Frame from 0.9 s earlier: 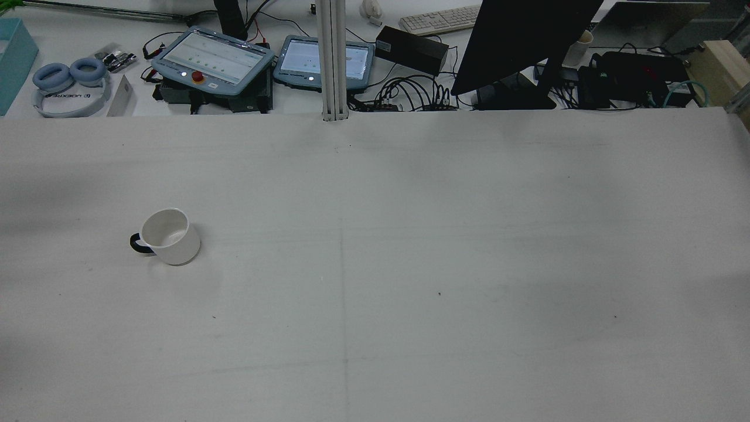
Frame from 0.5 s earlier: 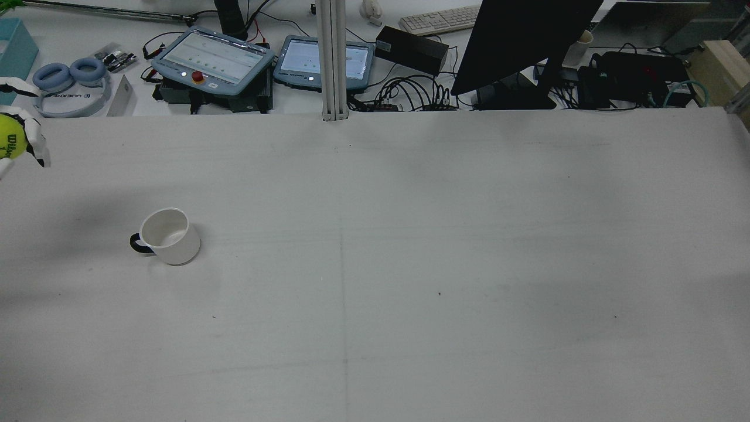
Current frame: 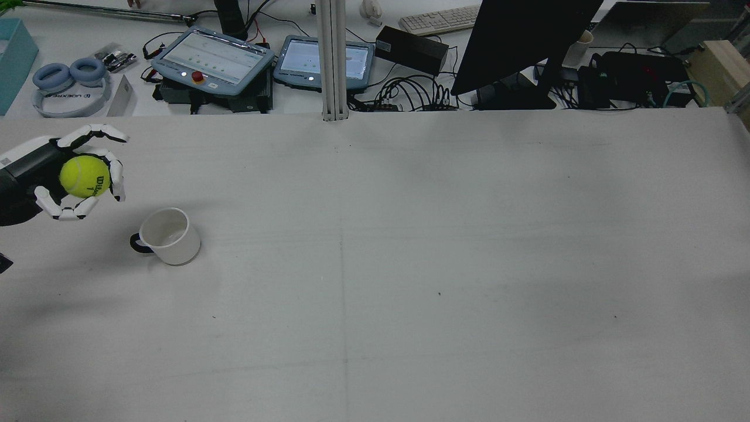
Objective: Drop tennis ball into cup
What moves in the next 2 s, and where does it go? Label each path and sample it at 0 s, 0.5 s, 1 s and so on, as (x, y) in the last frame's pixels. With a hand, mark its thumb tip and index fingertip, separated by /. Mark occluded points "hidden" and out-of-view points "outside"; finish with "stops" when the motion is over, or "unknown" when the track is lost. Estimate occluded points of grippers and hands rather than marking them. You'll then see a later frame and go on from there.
yellow tennis ball: (86, 177) (104, 180) (126, 201) (146, 215) (165, 228)
robot hand: (96, 200)/(120, 199) (113, 202)/(138, 201) (143, 222)/(165, 210) (136, 208)/(160, 199) (126, 192)/(152, 187)

